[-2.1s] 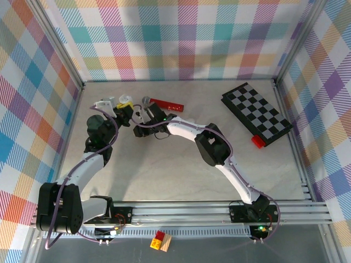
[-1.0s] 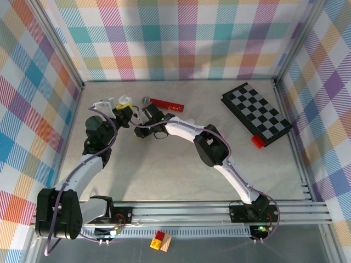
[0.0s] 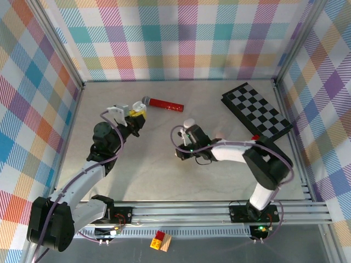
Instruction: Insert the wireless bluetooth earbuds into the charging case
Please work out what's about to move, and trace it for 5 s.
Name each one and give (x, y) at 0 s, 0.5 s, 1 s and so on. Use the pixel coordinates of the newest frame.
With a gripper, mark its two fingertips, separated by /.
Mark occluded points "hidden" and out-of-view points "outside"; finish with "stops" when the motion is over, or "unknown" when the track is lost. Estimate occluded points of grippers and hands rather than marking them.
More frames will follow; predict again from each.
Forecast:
white earbud charging case: (139, 107) (155, 117) (156, 119) (156, 121) (156, 123) (156, 123) (156, 124) (157, 124) stops
white wireless earbud: (177, 155) hidden (196, 168) (196, 167) (196, 168) (196, 168) (195, 168) (195, 166) stops
robot's left gripper: (141, 111)/(144, 112) (157, 121)/(159, 123) (158, 123)/(160, 125) (157, 126)/(159, 128) (157, 128)/(159, 129) (157, 128)/(160, 130) (157, 128)/(160, 130) stops
robot's right gripper: (177, 152)/(178, 152) (194, 163)/(196, 162) (193, 160)/(200, 159) (193, 164)/(198, 163) (194, 167)/(198, 166) (193, 165)/(197, 165) (194, 165)/(197, 165) (194, 162)/(196, 161) (194, 160)/(197, 160) (194, 163)/(199, 162) (195, 163)/(198, 162)

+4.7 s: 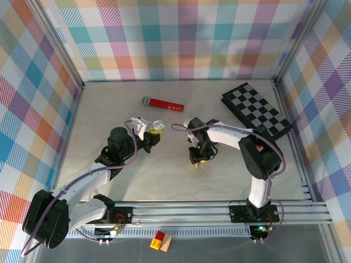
white earbud charging case: (159, 125) (159, 125) (165, 129) (172, 133) (181, 137) (188, 138) stops
robot's left gripper: (159, 130)/(162, 131) (159, 130)/(161, 132) (159, 130)/(161, 132) (164, 132)/(166, 134) (181, 140)/(182, 143) (189, 142)/(190, 145) stops
robot's right gripper: (194, 164)/(199, 163) (195, 163)/(197, 162) (195, 163)/(197, 162) (194, 144)/(196, 144) (193, 130)/(194, 130) (190, 136)/(191, 135) (189, 136)/(190, 135) (189, 140)/(190, 138) (187, 142)/(190, 137) (193, 134)/(200, 127) (188, 142)/(192, 137)

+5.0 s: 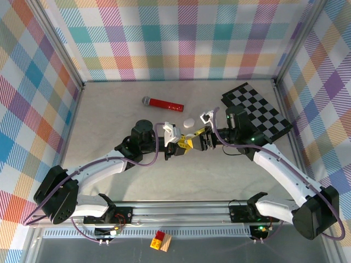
white earbud charging case: (190, 139) (189, 141) (192, 142) (192, 142) (195, 140) (198, 143) (199, 146) (200, 148) stops
robot's left gripper: (191, 143)/(191, 147) (190, 144)/(191, 147) (193, 144)/(193, 147) (193, 145)/(193, 149) (188, 135)/(191, 154) (179, 140)/(185, 159) (178, 141)/(185, 160) (153, 134)/(167, 146) (113, 134)/(132, 135) (113, 129)/(131, 128) (113, 129)/(131, 128)
robot's right gripper: (188, 142)/(192, 137) (189, 142)/(193, 136) (192, 144)/(194, 139) (193, 143)/(194, 141) (197, 139)/(198, 138) (198, 141)/(201, 141) (198, 148)/(201, 149) (202, 138)/(215, 139) (237, 130)/(256, 133) (233, 128)/(251, 129) (232, 127)/(250, 128)

